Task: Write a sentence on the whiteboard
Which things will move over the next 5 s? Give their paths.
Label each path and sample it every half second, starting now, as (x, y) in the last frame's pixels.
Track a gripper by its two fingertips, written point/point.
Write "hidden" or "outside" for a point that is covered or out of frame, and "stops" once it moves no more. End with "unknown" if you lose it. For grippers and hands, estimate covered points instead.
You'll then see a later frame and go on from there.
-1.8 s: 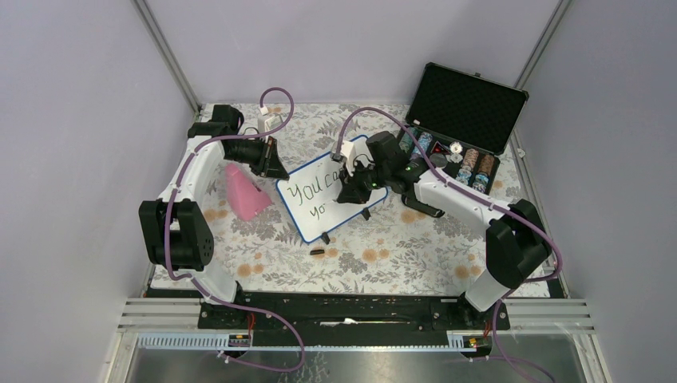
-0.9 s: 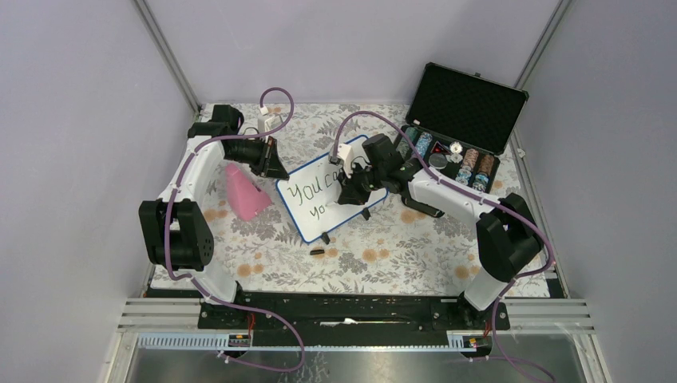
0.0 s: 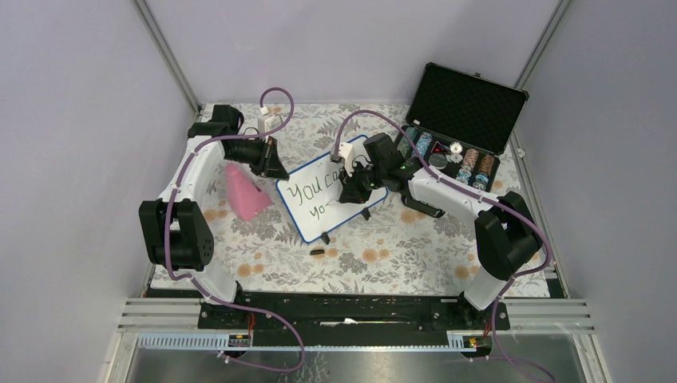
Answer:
robot's right gripper: (341, 199)/(341, 198) (341, 200)/(341, 199) (342, 203)/(342, 201) (343, 201)/(344, 200) (343, 196)/(343, 195) (343, 197)/(343, 196) (344, 201)/(345, 200) (345, 202)/(345, 200) (347, 202)/(348, 201) (353, 192)/(354, 191) (350, 191)/(351, 190)

